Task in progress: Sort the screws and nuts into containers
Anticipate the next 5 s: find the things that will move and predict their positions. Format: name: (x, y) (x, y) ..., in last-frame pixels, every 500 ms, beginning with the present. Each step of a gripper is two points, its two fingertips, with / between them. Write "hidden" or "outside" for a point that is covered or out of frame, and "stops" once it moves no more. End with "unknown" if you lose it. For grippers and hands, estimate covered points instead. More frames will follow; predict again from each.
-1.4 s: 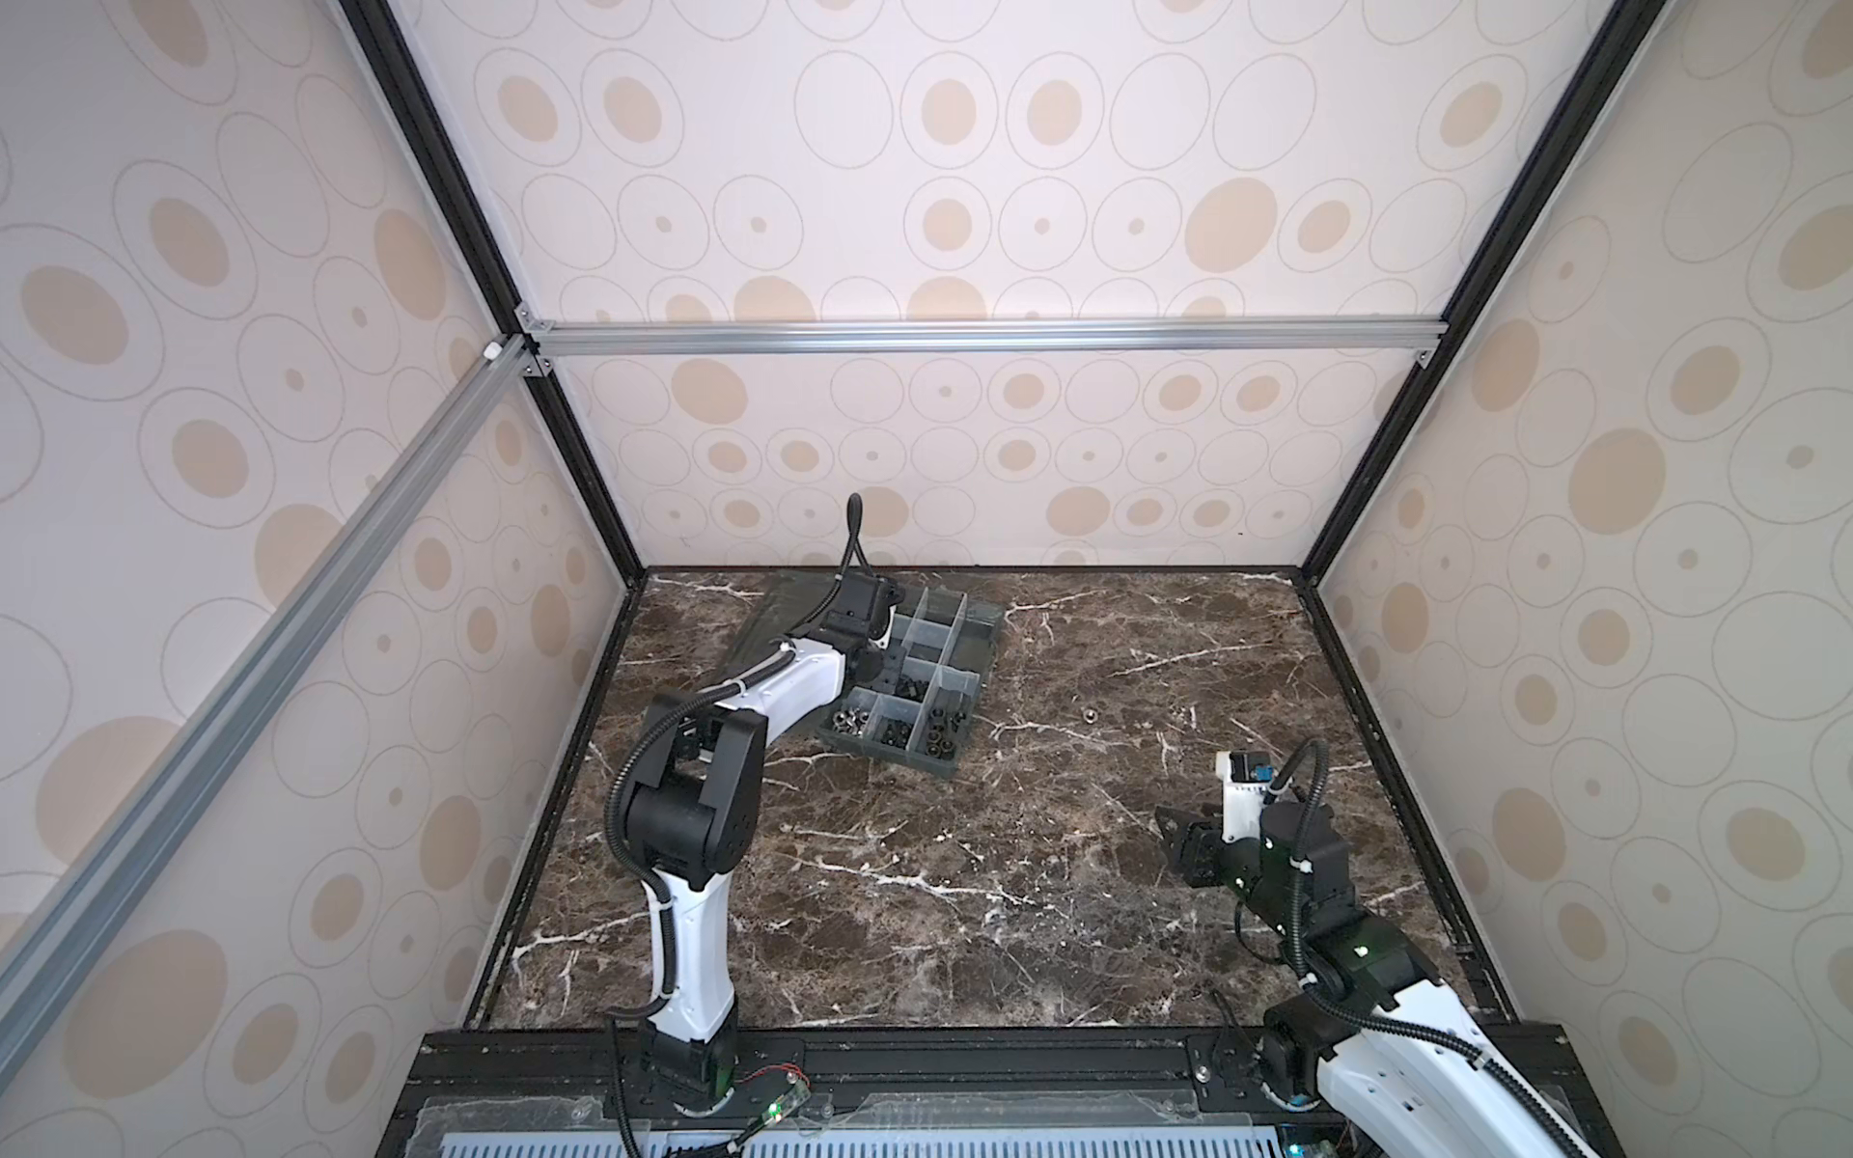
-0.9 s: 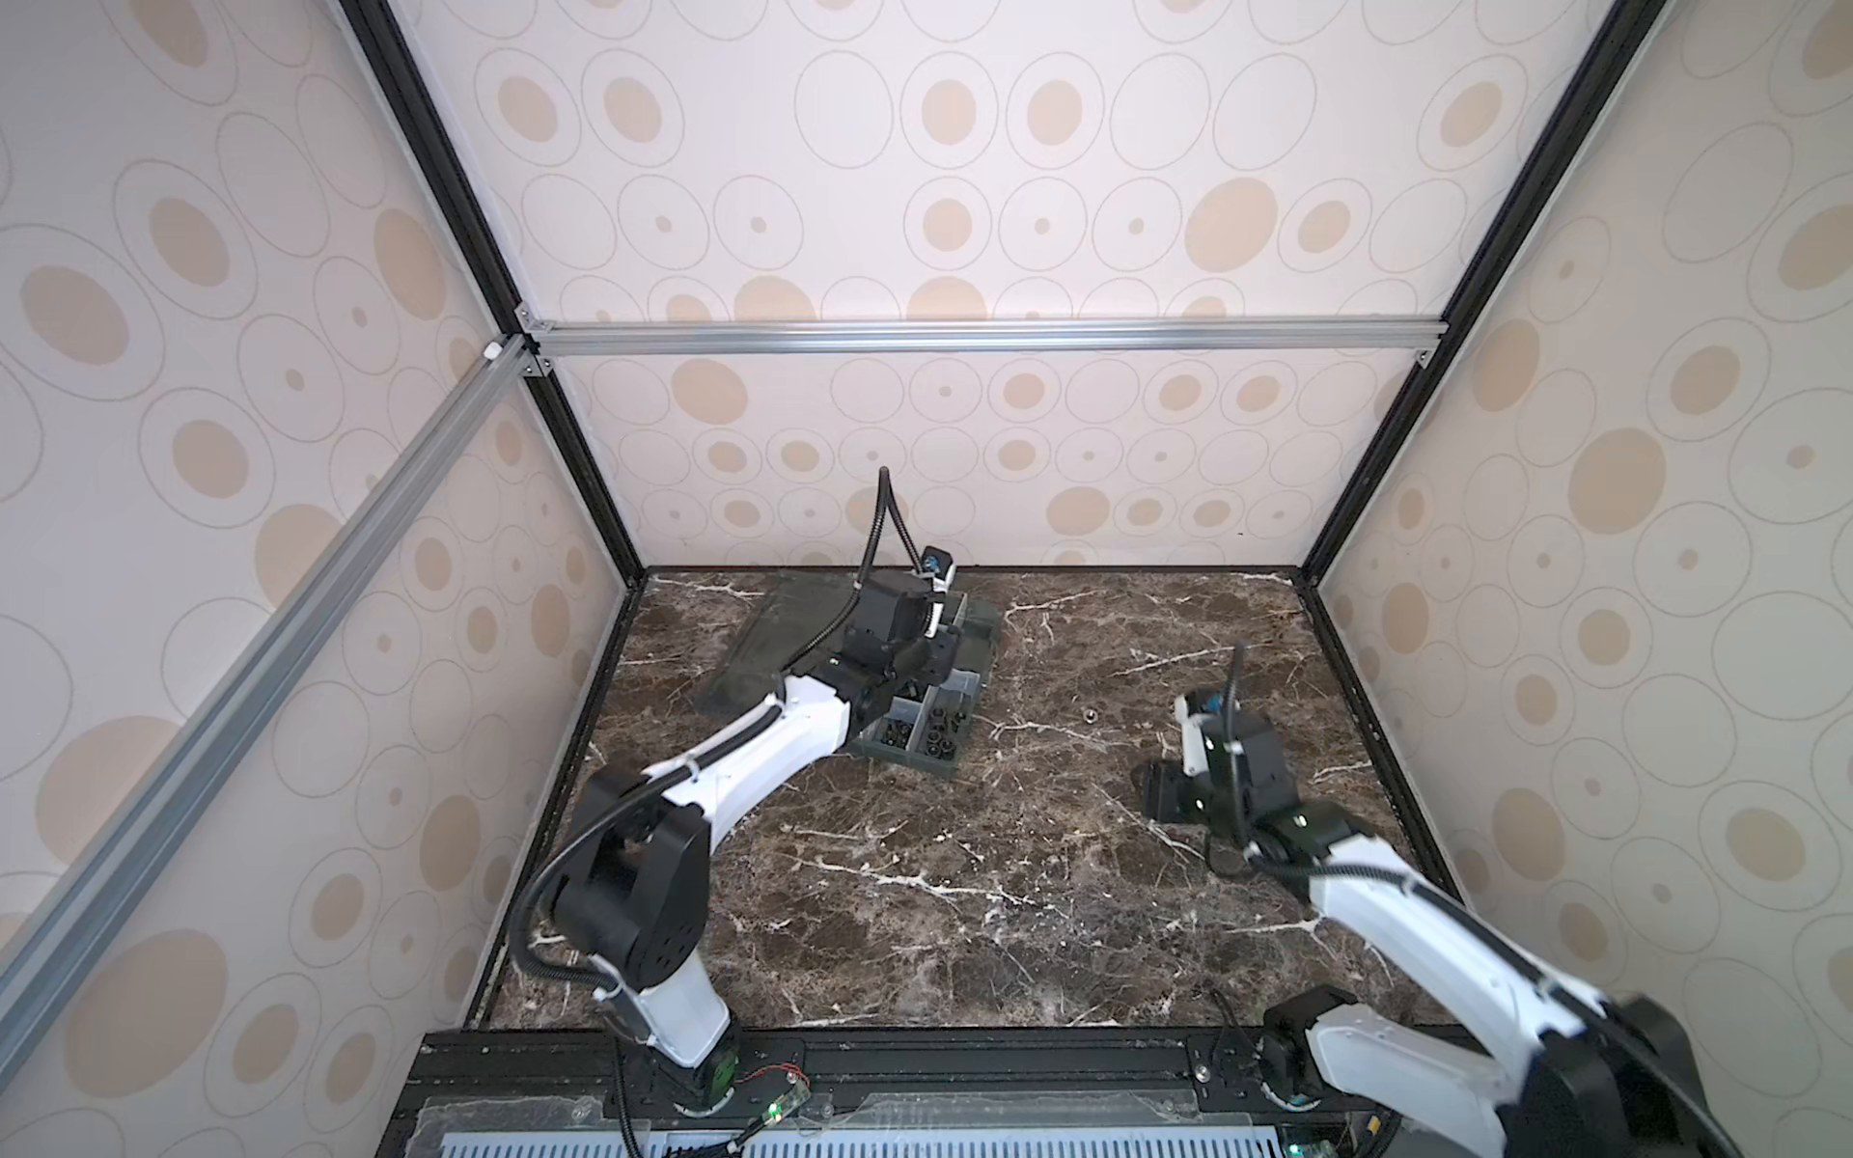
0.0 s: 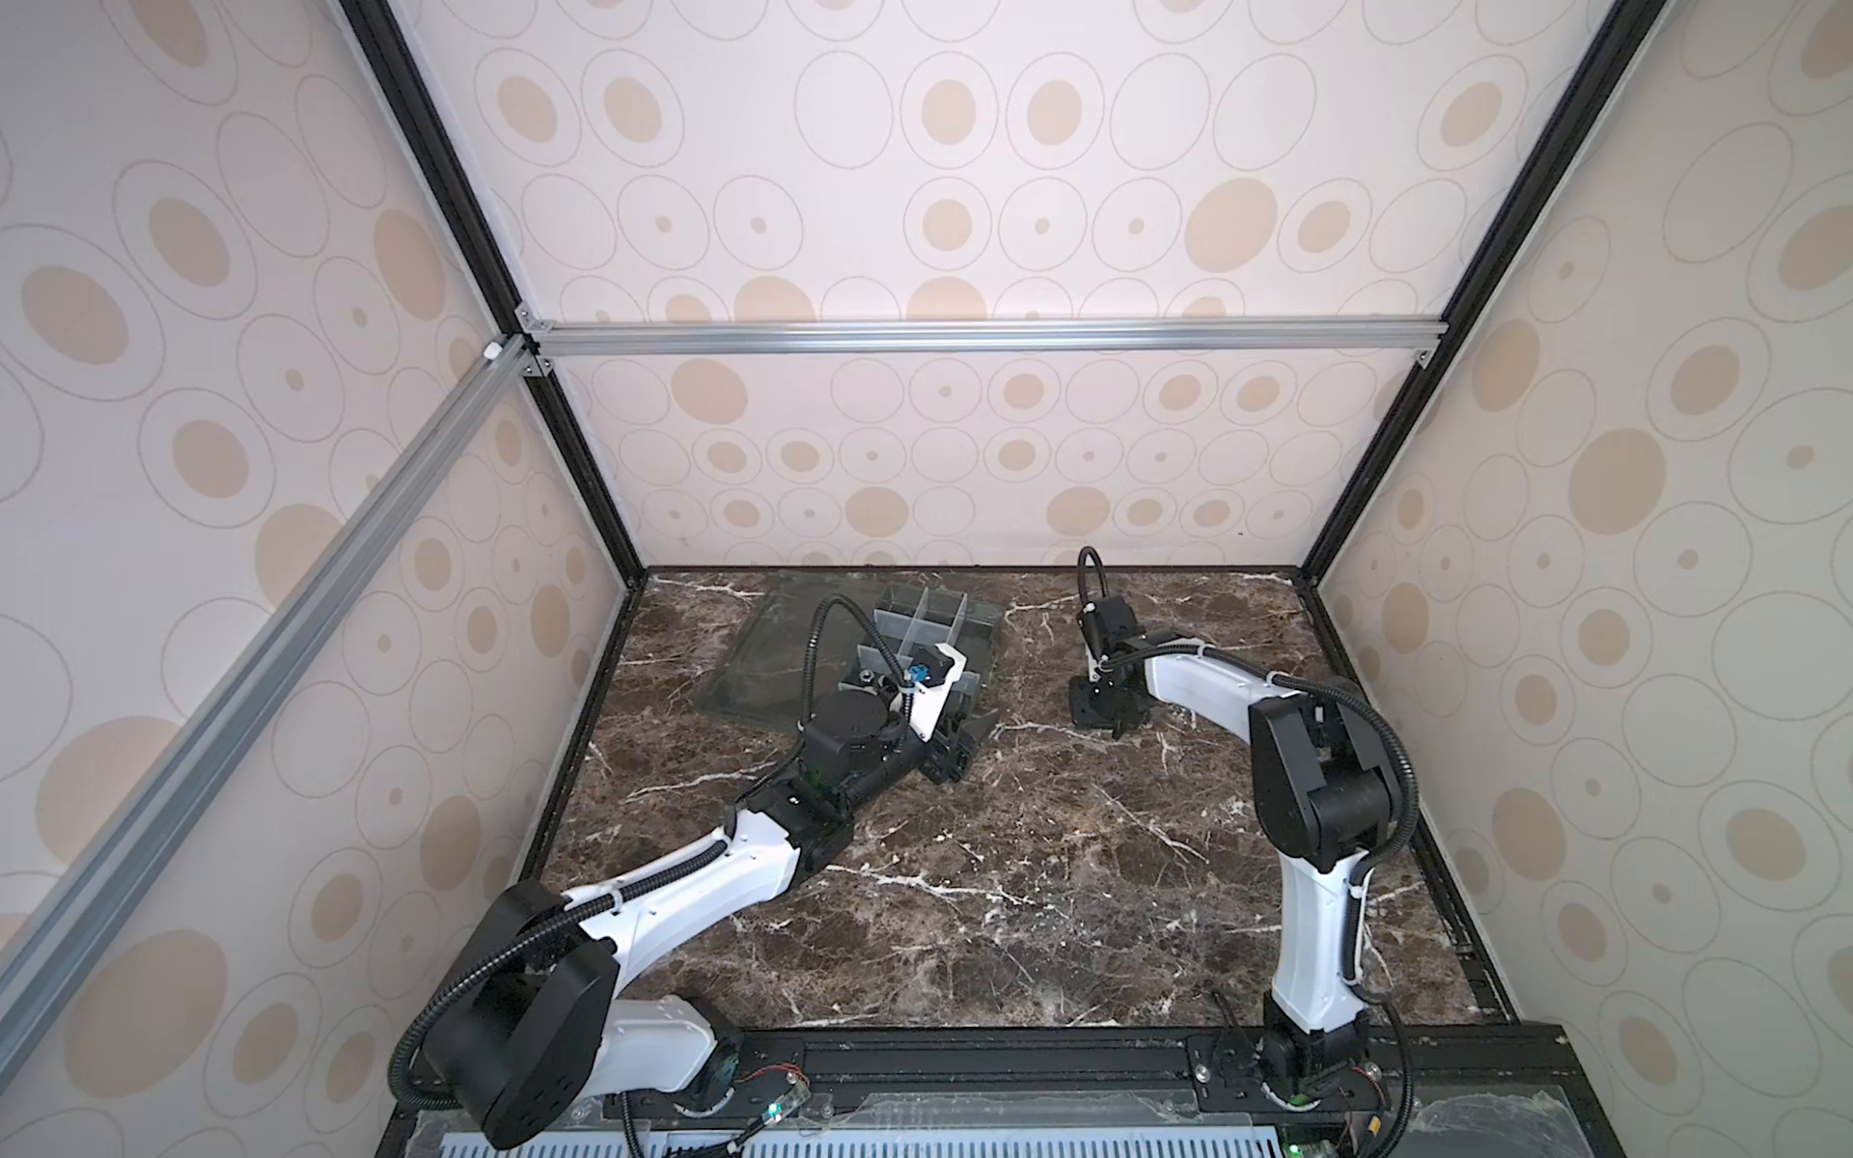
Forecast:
left gripper: (976, 724)/(990, 735) (967, 732)/(982, 747) (970, 732)/(984, 747) (902, 738)/(911, 752) (827, 759)/(829, 776) (820, 766)/(823, 787) (789, 760)/(796, 780) (780, 767)/(785, 787) (785, 756)/(785, 778) stops
right gripper: (1077, 727)/(1097, 721) (1074, 724)/(1097, 718) (1077, 724)/(1095, 721) (993, 703)/(1002, 697) (881, 683)/(888, 675) (885, 687)/(894, 675) (1036, 728)/(1039, 707) (1173, 782)/(1173, 756) (1181, 782)/(1183, 756) (1169, 772)/(1172, 746) (1167, 770)/(1170, 742)

